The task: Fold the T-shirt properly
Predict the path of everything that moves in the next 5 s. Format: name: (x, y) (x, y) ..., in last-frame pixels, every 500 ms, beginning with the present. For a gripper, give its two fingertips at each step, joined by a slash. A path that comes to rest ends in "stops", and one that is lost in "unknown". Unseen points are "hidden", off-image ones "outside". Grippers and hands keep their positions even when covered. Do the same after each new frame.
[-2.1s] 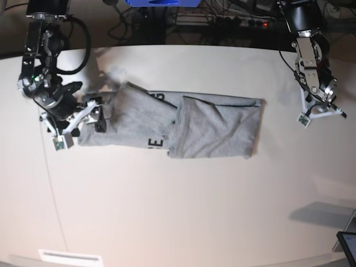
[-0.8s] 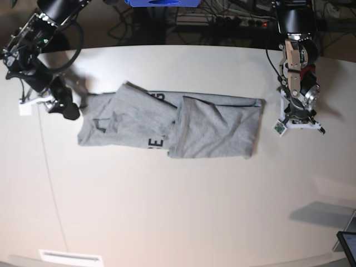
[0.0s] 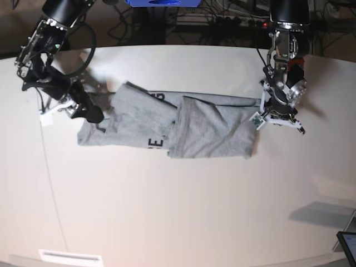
grey T-shirt with black lettering: (173, 123) (173, 123) (171, 123) (168, 124) (165, 124) (165, 123) stops
robot's left gripper: (275, 118)/(275, 118) (260, 119)/(259, 119) (256, 119)/(256, 119) (251, 113)/(251, 113) (254, 114)/(254, 113) (271, 115)/(271, 115) (278, 116)/(278, 116) (279, 116)/(279, 116) (279, 116)/(279, 116) (277, 116)/(277, 116) (301, 113)/(301, 113)
robot's right gripper: (99, 116)/(92, 104) (103, 119)/(96, 107) (103, 116)/(98, 109) (95, 115)/(95, 114) (90, 114)/(90, 113) (86, 119)/(80, 110) (73, 127)/(67, 117) (91, 132)/(80, 120) (103, 130)/(92, 119) (108, 128)/(99, 118) (105, 117)/(104, 116)

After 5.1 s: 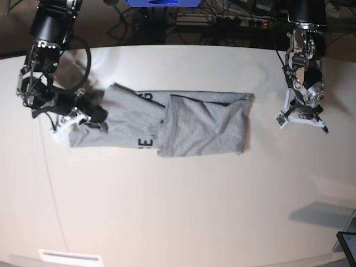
grey T-shirt with black lettering: (162, 122) (153, 121) (149, 120) (147, 121) (146, 122) (149, 123) (154, 123) (152, 124) (150, 125) (155, 123) (158, 122)
robot's left gripper: (306, 114)/(306, 114) (289, 116)/(289, 115) (260, 115)/(260, 115) (250, 113)/(250, 113) (237, 113)/(237, 113) (228, 114)/(228, 114) (221, 117)/(221, 117) (201, 115)/(201, 115) (198, 113)/(198, 113) (198, 111)/(198, 111) (207, 108)/(207, 108)
robot's right gripper: (101, 116)/(101, 116) (93, 116)/(93, 116) (88, 116)/(87, 116) (86, 119)/(86, 118) (85, 126)/(84, 126) (91, 129)/(91, 128) (109, 131)/(108, 131) (114, 131)/(113, 131) (132, 132)/(131, 132) (148, 129)/(147, 129) (163, 132)/(151, 131)

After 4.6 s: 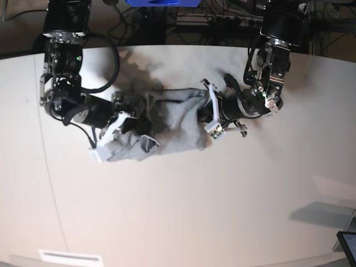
grey T-shirt with black lettering: (155, 123) (158, 122) (159, 124) (159, 125) (159, 125) (160, 120) (161, 116) (161, 114) (161, 111) stops
robot's left gripper: (200, 109)/(200, 109) (209, 108)/(209, 108) (255, 114)/(254, 114) (263, 106)/(262, 106) (260, 105)/(260, 105) (260, 105)/(260, 105) (256, 108)/(256, 108) stops
robot's right gripper: (148, 129)/(147, 129) (167, 132)/(154, 131) (183, 124)/(171, 124) (184, 149)/(172, 152) (173, 158)/(172, 158) (175, 133)/(175, 134) (175, 124)/(175, 124) (176, 126)/(176, 126) (182, 112)/(182, 112) (179, 117)/(179, 117) (177, 146)/(177, 146)

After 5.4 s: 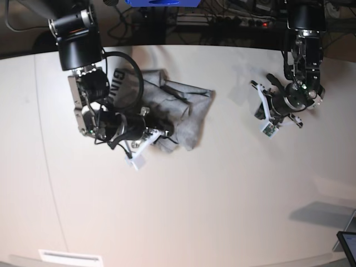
grey T-shirt with black lettering: (158, 109) (160, 107) (160, 107) (161, 108) (162, 109) (162, 109) (161, 109) (161, 109) (160, 112) (159, 117) (154, 120)
robot's left gripper: (256, 110)/(256, 110) (256, 110)/(256, 110) (256, 111)/(256, 111) (255, 111)/(255, 111) (255, 109)/(255, 109) (242, 79)/(242, 79) (213, 67)/(213, 67) (216, 78)/(216, 78) (217, 93)/(217, 93) (206, 118)/(206, 118) (193, 137)/(193, 137)
robot's right gripper: (169, 130)/(169, 130) (175, 129)/(175, 129) (173, 128)/(172, 128) (168, 107)/(168, 107) (169, 116)/(169, 116) (133, 153)/(132, 153) (101, 150)/(101, 150) (101, 141)/(101, 141) (102, 138)/(102, 138) (103, 133)/(102, 134) (107, 121)/(107, 121)

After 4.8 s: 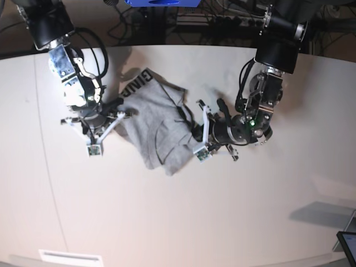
robot's left gripper: (196, 131)/(196, 131) (178, 142)/(178, 142) (167, 149)/(167, 149) (166, 150)/(166, 150) (194, 151)/(194, 151) (215, 126)/(215, 126) (222, 106)/(222, 106) (222, 78)/(222, 78) (217, 38)/(217, 38) (205, 10)/(205, 10) (208, 0)/(208, 0)
robot's right gripper: (104, 127)/(104, 127) (113, 110)/(112, 110) (117, 106)/(117, 106) (123, 103)/(123, 103) (119, 105)/(118, 105) (84, 122)/(84, 122) (81, 120)/(80, 120) (74, 100)/(74, 100) (79, 52)/(79, 52) (82, 16)/(82, 16) (86, 1)/(86, 1)

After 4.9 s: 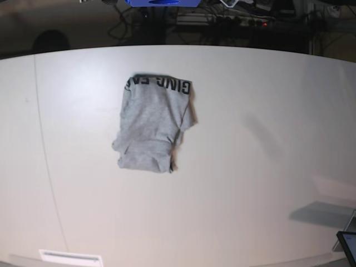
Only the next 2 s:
robot's left gripper: outside (209, 2)/(209, 2) (202, 3)/(202, 3) (198, 8)/(198, 8) (195, 10)/(195, 10)
robot's right gripper: outside outside (94, 10)/(94, 10) (94, 14)/(94, 14) (94, 16)/(94, 16)

